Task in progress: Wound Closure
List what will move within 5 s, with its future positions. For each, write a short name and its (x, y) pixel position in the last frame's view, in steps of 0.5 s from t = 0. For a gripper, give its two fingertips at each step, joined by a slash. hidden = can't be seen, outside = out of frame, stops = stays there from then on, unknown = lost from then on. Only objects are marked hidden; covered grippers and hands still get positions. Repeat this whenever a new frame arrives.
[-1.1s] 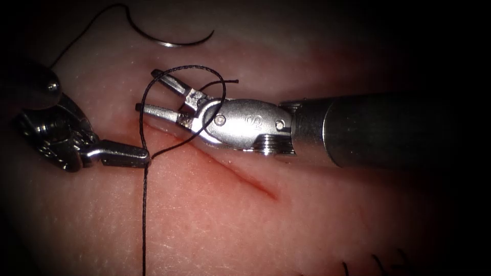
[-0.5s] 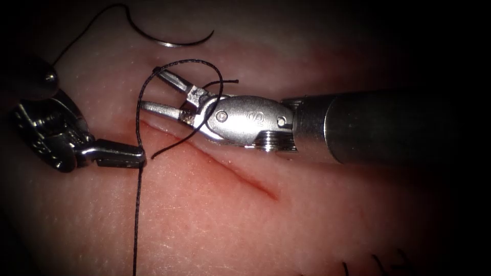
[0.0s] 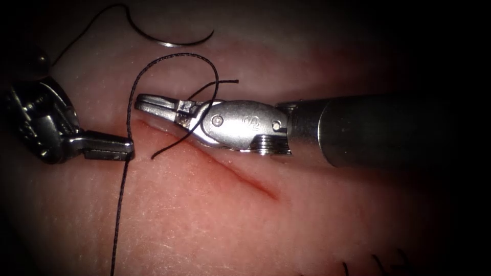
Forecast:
black suture thread: (134, 111) (123, 109) (127, 111) (137, 113) (140, 116) (143, 119) (139, 121) (136, 123) (132, 125) (129, 126) (124, 124)
left gripper: (134, 145)/(133, 156) (116, 123)/(115, 133) (124, 129)/(123, 138) (141, 136)/(140, 146) (144, 144)/(143, 154) (147, 152)/(145, 162) (154, 104)/(153, 114) (162, 57)/(160, 66) (162, 47)/(160, 57) (157, 63)/(154, 73) (143, 78)/(138, 87)
right gripper: (138, 97)/(136, 106) (135, 107)/(133, 114) (134, 101)/(133, 110) (129, 97)/(127, 105) (138, 76)/(127, 103) (147, 54)/(127, 102) (138, 73)/(121, 121) (129, 91)/(116, 140) (127, 102)/(116, 151) (129, 107)/(119, 157) (130, 110)/(122, 162)

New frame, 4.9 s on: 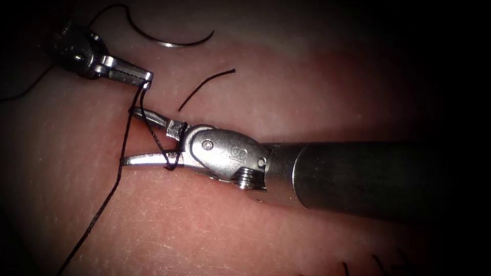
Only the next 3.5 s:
black suture thread: (127, 126) (111, 113) (115, 124) (117, 124) (116, 125) (115, 128) (117, 126) (114, 99)
left gripper: (153, 76)/(149, 86) (104, 88)/(96, 90) (128, 92)/(119, 96) (129, 86)/(120, 91) (129, 83)/(120, 88) stops
right gripper: (130, 110)/(122, 162) (130, 109)/(120, 161) (129, 103)/(119, 155) (135, 100)/(125, 149) (133, 105)/(122, 152) (113, 122)/(105, 169) (118, 107)/(109, 149) (116, 87)/(104, 125)

